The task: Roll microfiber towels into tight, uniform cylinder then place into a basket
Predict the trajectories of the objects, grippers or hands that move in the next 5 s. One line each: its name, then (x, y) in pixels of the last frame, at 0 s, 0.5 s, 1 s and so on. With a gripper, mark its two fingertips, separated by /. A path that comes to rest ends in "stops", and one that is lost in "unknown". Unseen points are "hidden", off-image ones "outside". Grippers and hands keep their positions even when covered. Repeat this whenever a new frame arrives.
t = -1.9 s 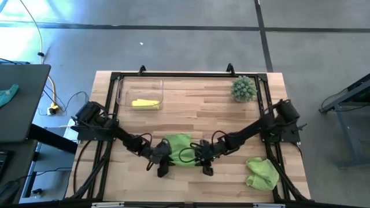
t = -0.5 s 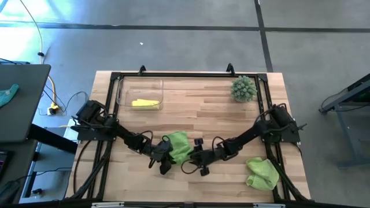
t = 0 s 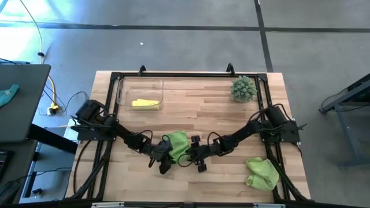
robot's left gripper: (174, 162)/(174, 164) (163, 156)/(164, 161) (169, 156)/(168, 162) (172, 158)/(171, 165) (172, 155)/(173, 158) (173, 161)/(173, 162) (173, 160)/(173, 161) (172, 158)/(172, 160) (164, 150)/(164, 156) (169, 154)/(168, 160) (170, 152)/(170, 158)
robot's right gripper: (188, 160)/(186, 152) (188, 157)/(188, 155) (188, 160)/(188, 159) (188, 158)/(188, 158) (188, 161)/(188, 158) (194, 164)/(193, 160) (190, 163)/(189, 158) (189, 161)/(188, 153) (188, 159)/(189, 156) (188, 161)/(188, 160) (188, 161)/(188, 160)

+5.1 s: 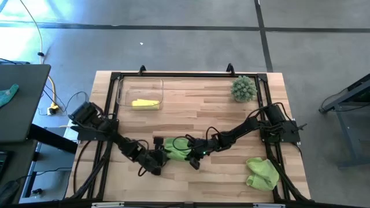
green microfiber towel: (177, 150) (180, 152) (182, 154) (184, 155) (185, 154) (185, 154) (185, 153) (186, 153) (186, 153) (185, 154) (180, 155)
robot's left gripper: (170, 151)/(170, 157) (171, 162)/(171, 164) (173, 160)/(173, 161) (175, 158)/(175, 160) (172, 151)/(170, 156) (175, 157)/(173, 162) (176, 152)/(175, 157) (175, 153)/(176, 157) (175, 156)/(176, 160) stops
robot's right gripper: (188, 161)/(188, 160) (192, 164)/(192, 159) (191, 169)/(190, 164) (192, 164)/(192, 158) (194, 165)/(196, 159) (193, 162)/(195, 157) (193, 162)/(194, 156) (195, 164)/(196, 158) (191, 161)/(192, 154) (192, 159)/(193, 153) (190, 157)/(190, 156)

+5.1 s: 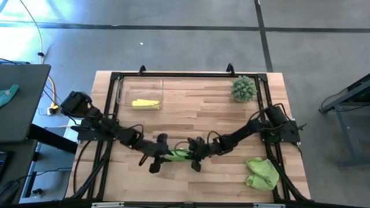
green microfiber towel: (179, 155) (180, 154) (181, 154) (182, 154) (182, 151) (184, 147) (187, 145) stops
robot's left gripper: (173, 157)/(172, 162) (172, 154)/(171, 159) (172, 150)/(172, 154) (173, 151)/(173, 152) (175, 150)/(175, 151) (177, 146)/(178, 147) (181, 149)/(181, 150) (183, 145)/(183, 146) (184, 149)/(184, 150) (186, 138)/(186, 139) (180, 135)/(180, 136)
robot's right gripper: (188, 158)/(188, 158) (186, 156)/(186, 156) (185, 157)/(186, 153) (189, 161)/(188, 156) (188, 155)/(187, 149) (190, 158)/(189, 153) (195, 156)/(195, 151) (192, 161)/(191, 156) (201, 152)/(201, 147) (202, 148)/(202, 142) (200, 145)/(201, 139)

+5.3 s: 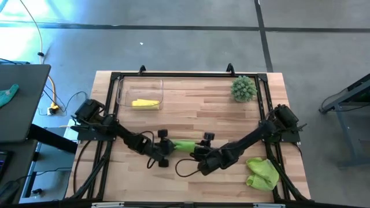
green microfiber towel: (187, 147) (183, 148) (180, 150) (178, 150) (177, 151) (179, 151) (180, 151) (182, 148) (172, 115) (156, 95) (147, 87)
robot's left gripper: (176, 147)/(176, 148) (176, 152)/(176, 153) (176, 152)/(176, 153) (174, 146)/(174, 151) (180, 151)/(178, 158) (181, 151)/(179, 157) (179, 150)/(179, 154) (179, 149)/(179, 150) (173, 115)/(173, 116) (148, 84)/(148, 85) (148, 88)/(148, 89)
robot's right gripper: (194, 148)/(195, 143) (186, 154)/(187, 147) (188, 156)/(188, 149) (188, 156)/(189, 152) (186, 157)/(187, 153) (185, 158)/(186, 154) (187, 157)/(188, 152) (204, 154)/(205, 148) (216, 141)/(218, 135) (221, 136)/(224, 131) (222, 137)/(223, 131)

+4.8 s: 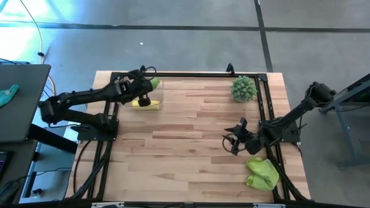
green microfiber towel: (146, 86) (148, 90) (150, 92) (151, 92) (152, 91) (152, 91) (152, 92) (152, 92) (152, 90) stops
robot's left gripper: (146, 84)/(146, 85) (148, 90)/(148, 90) (152, 92)/(152, 93) (154, 91)/(154, 92) (153, 90)/(153, 91) (152, 93)/(152, 94) (153, 92)/(153, 94) (152, 88)/(152, 94) (156, 89)/(158, 95) (173, 114)/(173, 121) (182, 146)/(180, 154)
robot's right gripper: (221, 135)/(223, 130) (222, 143)/(223, 137) (224, 151)/(224, 145) stops

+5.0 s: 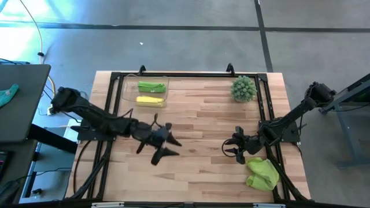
lime microfiber towel: (262, 174) (262, 174) (262, 174) (262, 174) (262, 174) (262, 174) (262, 174) (262, 174) (237, 166) (212, 158) (187, 150)
robot's right gripper: (224, 151)/(224, 145) (219, 151)/(219, 146) (218, 153)/(217, 149) (240, 164)/(242, 159) (244, 168)/(246, 163) (245, 168)/(247, 164) (242, 165)/(244, 160) (246, 168)/(248, 164) (248, 167)/(249, 166) (216, 170)/(216, 169) (192, 133)/(192, 133)

